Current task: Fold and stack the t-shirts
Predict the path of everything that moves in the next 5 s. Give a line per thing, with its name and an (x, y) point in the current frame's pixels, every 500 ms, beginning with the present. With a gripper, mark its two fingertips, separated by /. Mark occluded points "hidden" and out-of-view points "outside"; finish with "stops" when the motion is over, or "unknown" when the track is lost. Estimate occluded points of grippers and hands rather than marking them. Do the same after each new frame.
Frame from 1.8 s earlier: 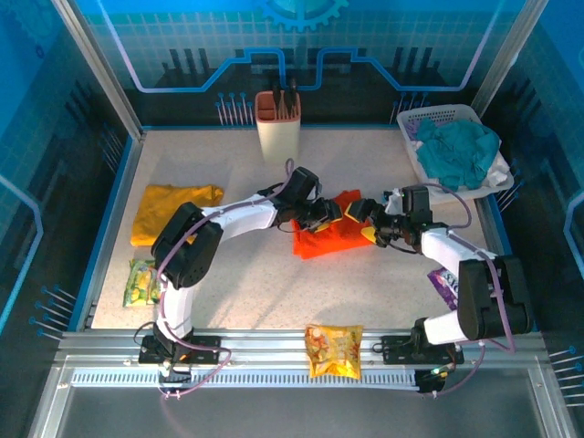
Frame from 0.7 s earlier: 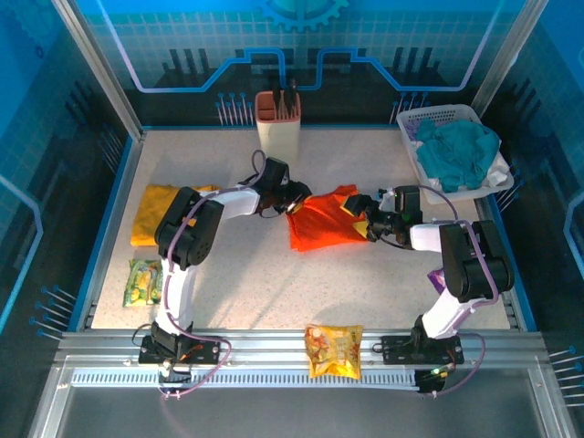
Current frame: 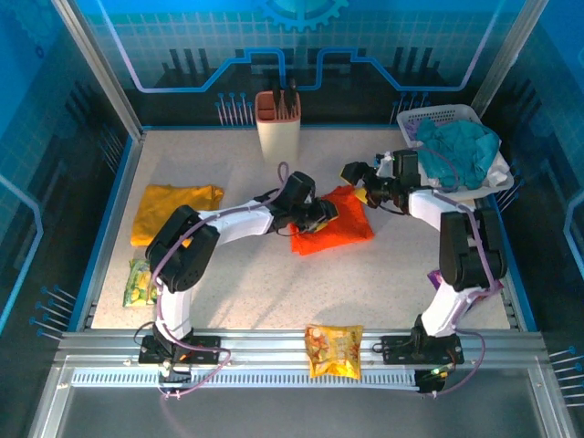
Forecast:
folded orange-red t-shirt: (331, 221) (326, 222) (321, 224) stops
robot's left gripper: (318, 214)/(328, 208) (312, 230)/(321, 224) (301, 231)/(311, 227) (295, 225)/(306, 223) (310, 240)/(320, 236) (299, 244)/(307, 239) (257, 235)/(267, 228) (244, 229)/(262, 223) (262, 222)/(281, 218) (269, 221)/(284, 219) (278, 220)/(280, 220)
robot's right gripper: (342, 171)/(356, 189) (337, 175)/(351, 191) (341, 171)/(356, 187) (324, 194)/(340, 212) (314, 208)/(329, 228) (314, 214)/(329, 234) (313, 216)/(330, 233) (311, 203)/(330, 218) (314, 208)/(333, 222) (318, 209)/(336, 224) (325, 211)/(342, 228)

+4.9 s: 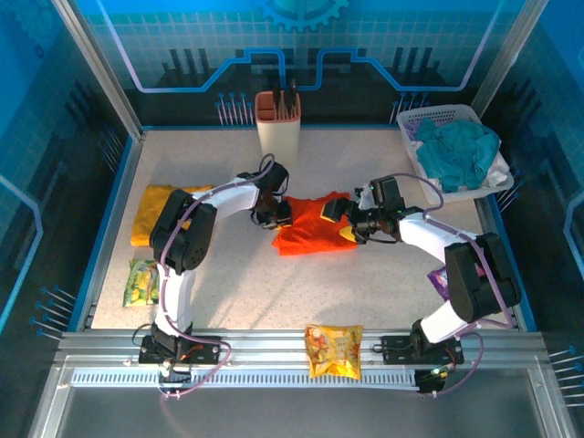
folded orange-red t-shirt: (316, 224) (305, 221) (270, 216) (235, 213) (213, 209) (193, 206) (187, 208) (182, 209) (178, 211) (175, 215) (171, 216)
robot's left gripper: (275, 221)/(280, 221) (268, 216)/(269, 216) (237, 205)/(238, 205) (195, 185)/(196, 185) (174, 182)/(175, 182) (165, 183)/(166, 184) (159, 182)/(160, 183) (149, 183)/(149, 183) (142, 192)/(143, 192) (132, 195)/(133, 196) (103, 193)/(132, 200)
robot's right gripper: (324, 211)/(341, 228) (344, 201)/(360, 219) (350, 206)/(365, 225) (349, 207)/(364, 226) (346, 209)/(361, 227) (341, 208)/(358, 226) (333, 212)/(351, 230) (329, 213)/(347, 230) (324, 210)/(341, 227) (323, 218)/(338, 234) (325, 221)/(341, 237)

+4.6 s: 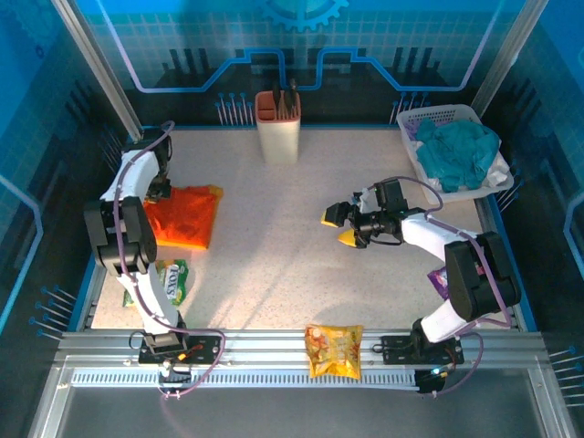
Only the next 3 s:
robot's left gripper: (132, 197)/(134, 198) (106, 195)/(133, 199) (125, 206)/(143, 207) (121, 201)/(149, 197) (152, 210)/(183, 201) (166, 210)/(198, 204) (172, 210)/(203, 205)
robot's right gripper: (323, 218)/(339, 234) (326, 222)/(341, 237) (327, 223)/(343, 238) (333, 218)/(351, 234) (371, 192)/(399, 201) (388, 212)/(420, 214) (383, 200)/(415, 198)

